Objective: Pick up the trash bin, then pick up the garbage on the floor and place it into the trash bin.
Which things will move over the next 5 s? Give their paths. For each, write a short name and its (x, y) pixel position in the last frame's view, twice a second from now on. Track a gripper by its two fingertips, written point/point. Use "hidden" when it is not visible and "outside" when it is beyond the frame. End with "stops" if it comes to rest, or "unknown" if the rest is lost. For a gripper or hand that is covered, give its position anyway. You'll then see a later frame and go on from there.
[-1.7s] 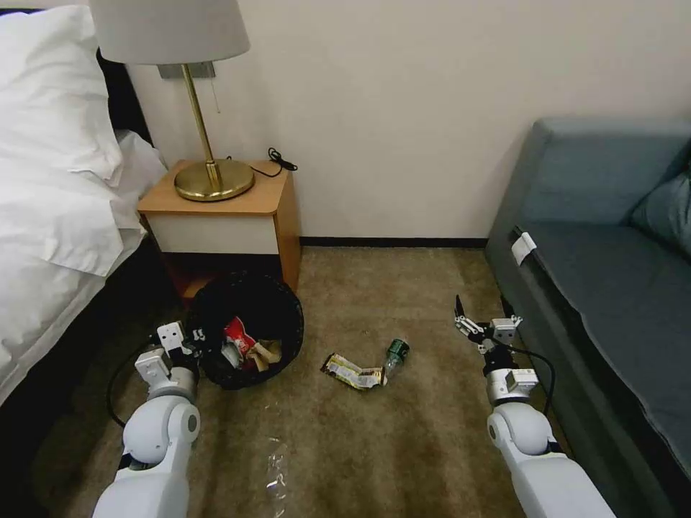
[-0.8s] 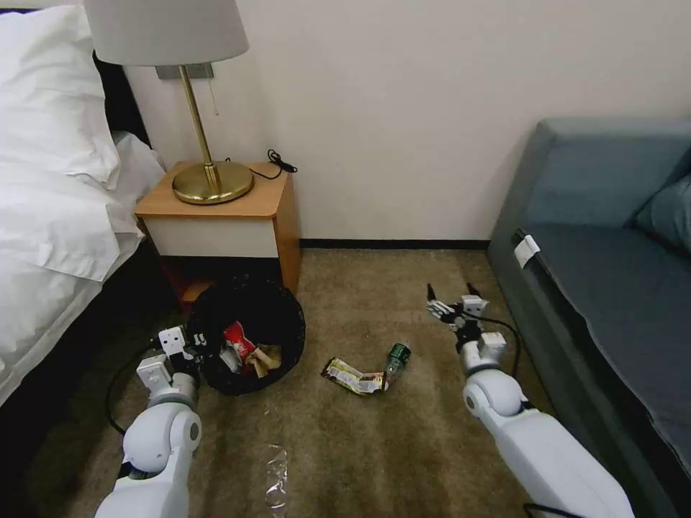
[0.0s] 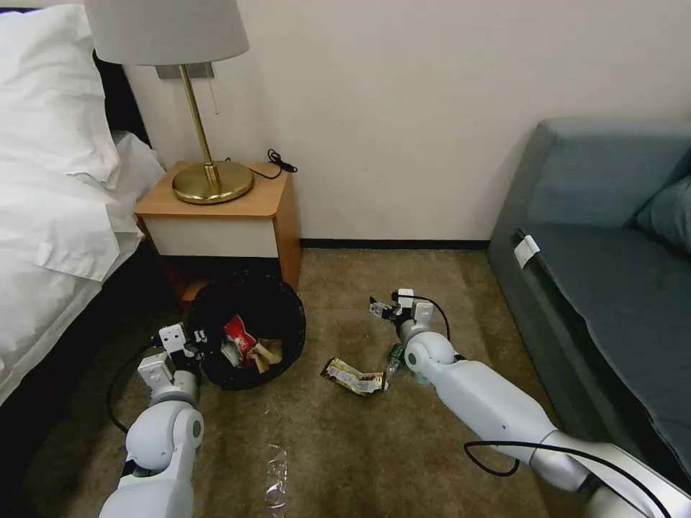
plastic bottle with green label: (396, 363) (396, 363) (396, 363) (396, 363) (396, 363) (397, 363) (399, 363) (404, 359) (409, 318) (382, 265) (310, 249)
robot's left gripper: (198, 323)/(199, 322) (200, 327)/(201, 326) (199, 329)/(200, 329) (195, 330)/(196, 329) (192, 330)/(193, 330) (187, 332)/(189, 332) (185, 331)/(187, 331) (187, 332)/(188, 332) (190, 335)/(191, 334) (198, 334)/(199, 333) (200, 333)/(202, 333)
robot's right gripper: (403, 298)/(370, 297) (405, 334)/(372, 330) (404, 357)/(371, 352) (416, 356)/(384, 350) (414, 356)/(383, 349) (414, 359)/(385, 353) (407, 354)/(396, 352) (408, 352)/(403, 352) (417, 324)/(413, 323) (395, 249)/(389, 249) (307, 228)/(301, 228)

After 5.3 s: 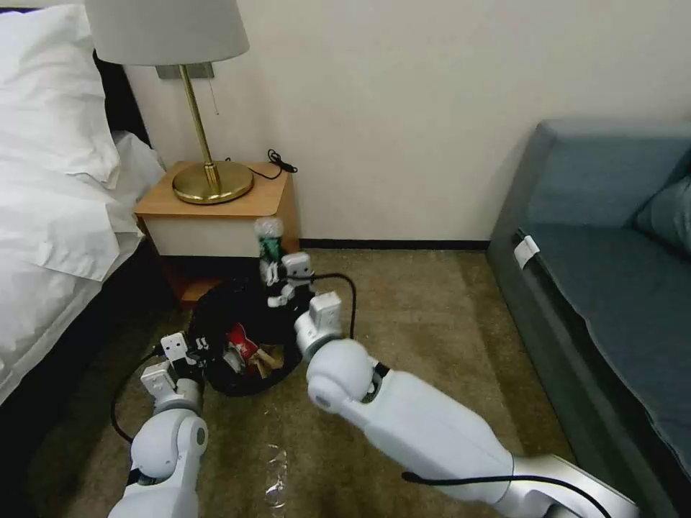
plastic bottle with green label: (272, 259) (260, 286) (254, 312) (247, 337) (235, 350) stops
robot's right gripper: (273, 249)/(266, 250) (263, 274)/(255, 276) (266, 286)/(249, 291) (278, 276)/(235, 290) (332, 243)/(290, 251) (347, 307)/(313, 314) (362, 345)/(331, 358) (371, 360)/(341, 373) (371, 366)/(343, 381) stops

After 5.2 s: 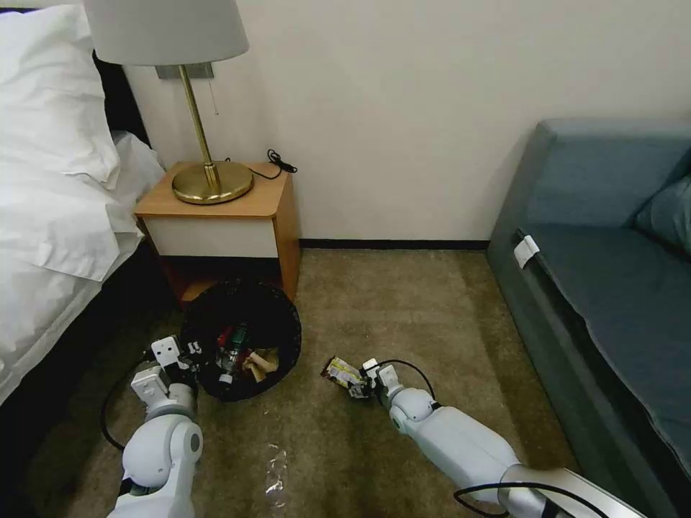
yellow and white snack wrapper: (353, 377) (354, 376) (355, 375) (355, 374) (355, 374) (355, 374) (355, 374) (357, 372) (363, 368) (367, 362) (370, 346)
robot's right gripper: (377, 367)/(349, 383) (372, 368)/(354, 379) (367, 371)/(364, 373) (368, 360)/(368, 360) (370, 354)/(368, 355) (370, 357)/(353, 369) (381, 360)/(355, 379) (383, 365)/(359, 381) (378, 368)/(369, 374) (375, 367)/(375, 367) (375, 356)/(375, 356)

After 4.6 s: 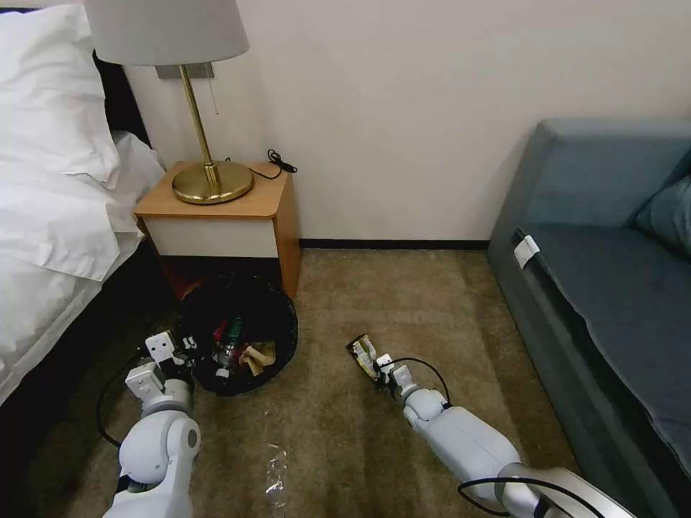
trash bin with black liner: (236, 333) (239, 336) (246, 336) (252, 337) (256, 336) (260, 335) (260, 334) (260, 335) (259, 338) stops
plastic bottle with green label: (230, 344) (232, 345) (239, 346) (245, 348) (248, 346) (250, 346) (250, 345) (252, 346) (256, 352) hidden hidden
yellow and white snack wrapper: (368, 360) (370, 342) (376, 289) (336, 256) (281, 268) (262, 299) (260, 321) (263, 334) stops
robot's left gripper: (186, 330)/(187, 329) (188, 331)/(190, 331) (195, 329)/(196, 329) (205, 331)/(206, 330) (207, 331)/(208, 331) (214, 329)/(215, 329) (212, 329)/(213, 328) (210, 329)/(212, 328) (215, 339)/(216, 338) (216, 348)/(217, 347) (219, 348)/(227, 341)
robot's right gripper: (375, 364)/(375, 365) (377, 347)/(377, 347) (390, 302)/(390, 302) (348, 253)/(348, 253) (281, 279)/(280, 279) (271, 304)/(271, 304) (275, 315)/(268, 319) (296, 283)/(264, 303) (402, 243)/(360, 251) (461, 262)/(418, 266) (464, 284)/(422, 287)

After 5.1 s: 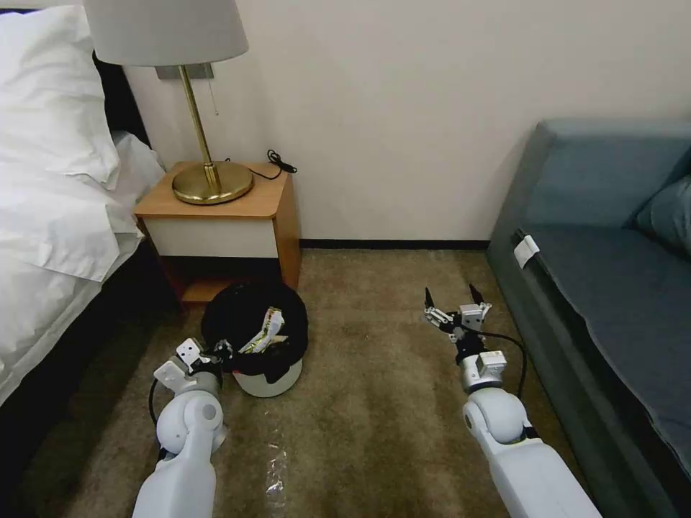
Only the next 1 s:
robot's left gripper: (215, 348)/(228, 338) (176, 334)/(214, 315) (168, 309)/(216, 305)
robot's right gripper: (470, 287)/(427, 290) (491, 292)/(447, 291) (522, 306)/(476, 302)

